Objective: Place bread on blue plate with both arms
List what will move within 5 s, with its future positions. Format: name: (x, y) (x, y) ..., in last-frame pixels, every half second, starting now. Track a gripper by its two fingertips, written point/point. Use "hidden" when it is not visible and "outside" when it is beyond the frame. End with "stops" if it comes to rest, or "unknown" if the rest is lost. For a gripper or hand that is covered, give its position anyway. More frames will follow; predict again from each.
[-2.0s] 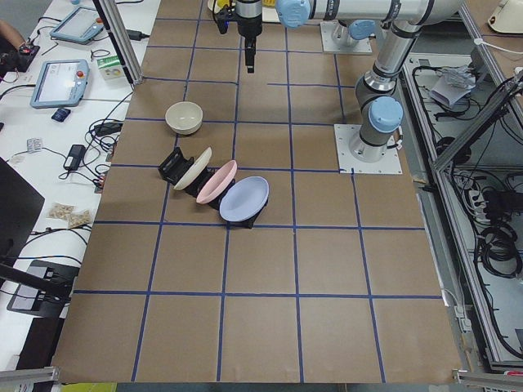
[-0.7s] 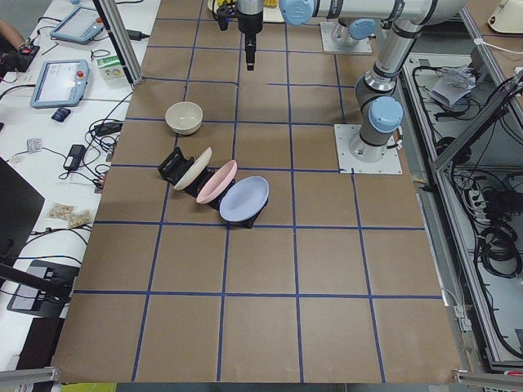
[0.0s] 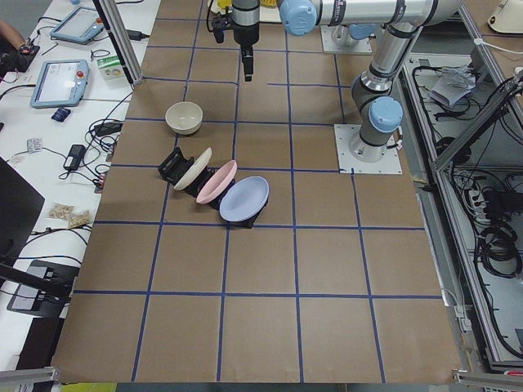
blue plate: (244, 198) (244, 198) (244, 198) (244, 198) (244, 198) (244, 198) (244, 198) (247, 195) (252, 189) (258, 183) (270, 163)
robot's left gripper: (249, 81)/(247, 64) (247, 115)/(240, 95) (254, 165)/(247, 143) (256, 201)/(249, 176) (256, 218)/(248, 193) (255, 223)/(248, 200) (256, 225)/(249, 204) (253, 219)/(251, 212) (255, 216)/(255, 216) (256, 209)/(256, 209) (271, 188)/(271, 188)

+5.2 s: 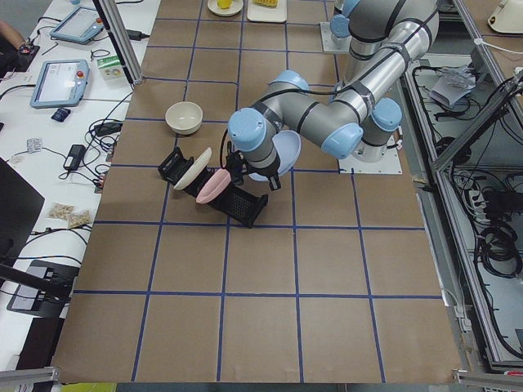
blue plate: (275, 155) (257, 121) (239, 87) (226, 64) (229, 67) (232, 70) (233, 73) (234, 76) stops
robot's left gripper: (276, 178)/(276, 178) (261, 133)/(261, 133) (237, 92)/(237, 92) (227, 75)/(227, 75) (232, 80)/(232, 80) (234, 87)/(234, 87) (234, 90)/(234, 90) (236, 94)/(235, 91) (230, 92)/(226, 76) (220, 87)/(218, 71) (232, 84)/(230, 67)
robot's right gripper: outside outside outside (264, 1)/outside (266, 2)/outside (266, 4)/outside outside outside outside (243, 6)/(243, 5) (245, 25)/(244, 24)

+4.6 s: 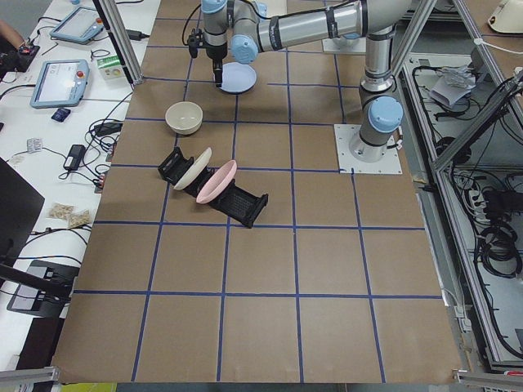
yellow ridged bread: hidden hidden (239, 42) (236, 50) (230, 64) (230, 70) (234, 72) stops
robot's left gripper: (219, 87)/(218, 71) (238, 80)/(236, 63) (252, 74)/(249, 57) (259, 74)/(258, 58) stops
robot's right gripper: (243, 12)/(243, 10) (245, 29)/(244, 28) (244, 43)/(244, 41) (241, 59)/(241, 58) (229, 70)/(229, 69) (236, 71)/(235, 70) (239, 73)/(239, 69) (229, 59)/(229, 48) (232, 22)/(231, 11) (244, 8)/outside (243, 4)/outside

